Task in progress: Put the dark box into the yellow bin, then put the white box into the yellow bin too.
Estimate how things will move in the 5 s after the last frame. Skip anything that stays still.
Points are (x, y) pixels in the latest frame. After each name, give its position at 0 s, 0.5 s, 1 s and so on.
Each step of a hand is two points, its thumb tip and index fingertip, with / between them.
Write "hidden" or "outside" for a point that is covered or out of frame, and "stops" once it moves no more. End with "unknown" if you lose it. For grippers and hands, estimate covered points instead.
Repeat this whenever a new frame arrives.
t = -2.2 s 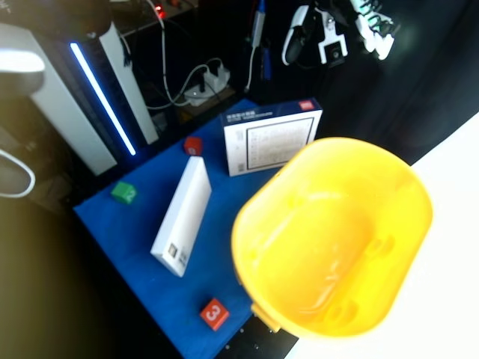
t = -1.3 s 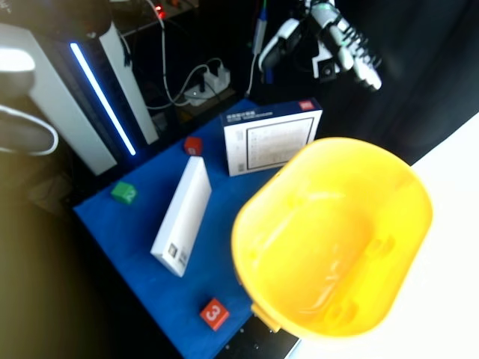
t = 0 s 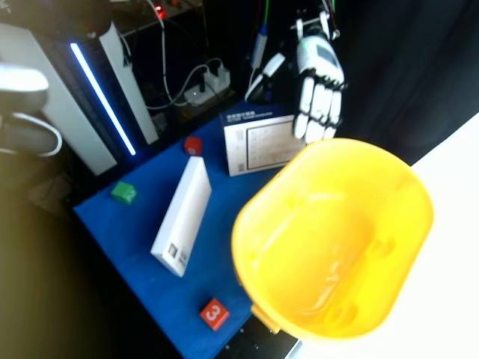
dark blue and white calculator box: (271, 138) (272, 142) (273, 140) (282, 110) (294, 73) (327, 48) (339, 68) (334, 100) (351, 179) (364, 243) (364, 243)
left robot hand: (46, 90)/(0, 127) (52, 89)/(0, 127) (47, 95)/(0, 132) (45, 99)/(0, 136) (44, 102)/(0, 140) (44, 94)/(0, 132) (48, 86)/(0, 123) (47, 86)/(0, 124) (48, 88)/(0, 126) (60, 94)/(13, 135) (119, 144)/(111, 173)
right robot hand: (246, 100)/(298, 137) (268, 108)/(287, 140) (270, 108)/(284, 136) (279, 76)/(293, 96) (290, 37)/(305, 48) (321, 23)/(341, 28) (340, 41)/(361, 48) (336, 64)/(367, 74) (326, 69)/(392, 57) (318, 69)/(409, 41) (320, 58)/(395, 34)

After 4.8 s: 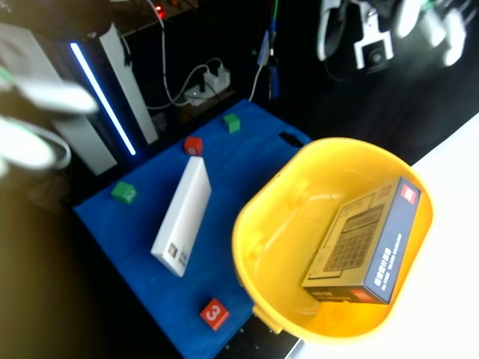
flat white box: (182, 216) (182, 216) (182, 216) (182, 216) (184, 216) (186, 216) (195, 202) (208, 193) (216, 188) (223, 176) (235, 163)
left robot hand: (96, 108)/(52, 159) (153, 198)/(199, 195) (153, 206)/(223, 207) (159, 217)/(224, 219) (160, 220)/(206, 225) (161, 223)/(188, 231) (170, 211)/(198, 215) (179, 200)/(208, 197) (186, 191)/(214, 184) (194, 179)/(221, 171) (207, 166)/(233, 154)
right robot hand: (322, 59)/(400, 34) (318, 56)/(387, 34) (314, 60)/(379, 42) (311, 67)/(360, 58) (312, 71)/(357, 66) (314, 75)/(353, 74) (311, 78)/(353, 79) (309, 82)/(350, 85) (307, 86)/(347, 90) (310, 89)/(349, 95) (312, 93)/(351, 100)

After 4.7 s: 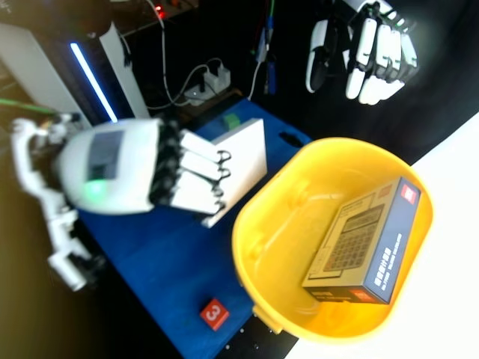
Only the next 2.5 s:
dark blue and white calculator box: (364, 243) (364, 243) (364, 243) (363, 243) (359, 240) (355, 238)
flat white box: (226, 169) (240, 159) (255, 149) (268, 147) (276, 181) (284, 215)
left robot hand: (199, 174)/(225, 165) (212, 161)/(238, 146) (225, 148)/(251, 127) (238, 136)/(265, 105) (247, 125)/(283, 68) (256, 114)/(300, 31)
right robot hand: (311, 91)/(350, 97) (312, 95)/(352, 102) (313, 98)/(353, 106) (314, 101)/(356, 109) (316, 100)/(361, 105) (318, 100)/(366, 102)

